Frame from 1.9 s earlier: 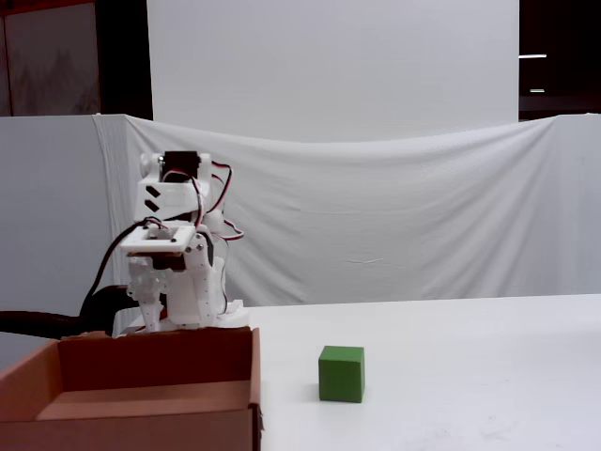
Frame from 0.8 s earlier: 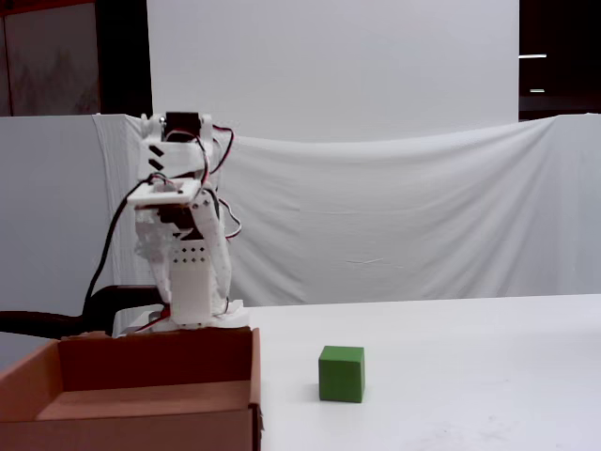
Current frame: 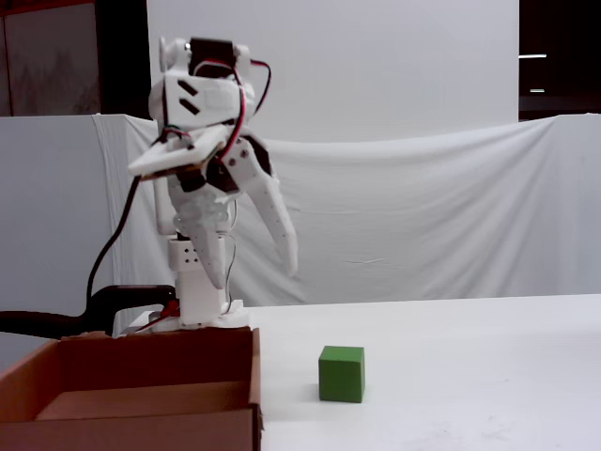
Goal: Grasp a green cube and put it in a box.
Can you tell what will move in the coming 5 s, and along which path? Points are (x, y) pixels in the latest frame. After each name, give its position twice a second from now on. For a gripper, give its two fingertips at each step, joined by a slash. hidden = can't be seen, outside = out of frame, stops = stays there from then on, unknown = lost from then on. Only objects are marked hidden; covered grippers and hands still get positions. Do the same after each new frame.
green cube: (342, 374) (342, 374) (342, 374) (342, 374) (340, 374) (333, 373) (315, 344) (245, 308) (179, 333) (159, 379) (158, 390)
white robot gripper: (221, 288)/(292, 275) (287, 312)/(361, 302) (315, 347)/(393, 336) (312, 359)/(381, 354) (309, 372)/(368, 371) (309, 375)/(361, 376) (289, 347)/(344, 345) (218, 312)/(276, 310) (149, 335)/(210, 336) (129, 381)/(190, 383) (128, 389)/(195, 390)

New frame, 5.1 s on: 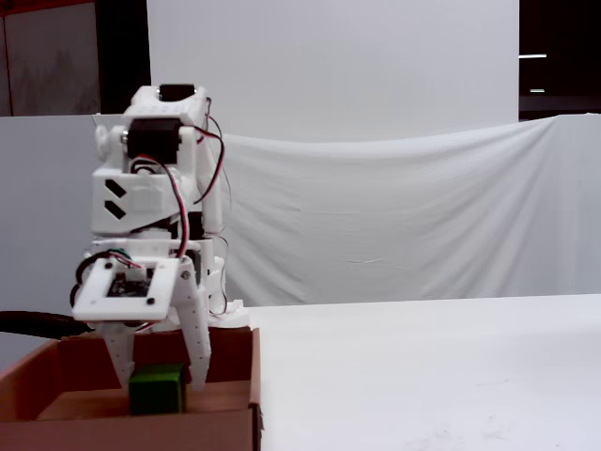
white robot gripper: (128, 389)/(197, 390) (106, 301)/(171, 303) (129, 269)/(177, 271) (148, 321)/(192, 324) (148, 338)/(194, 341) (148, 338)/(194, 341) (149, 338)/(202, 341) stops

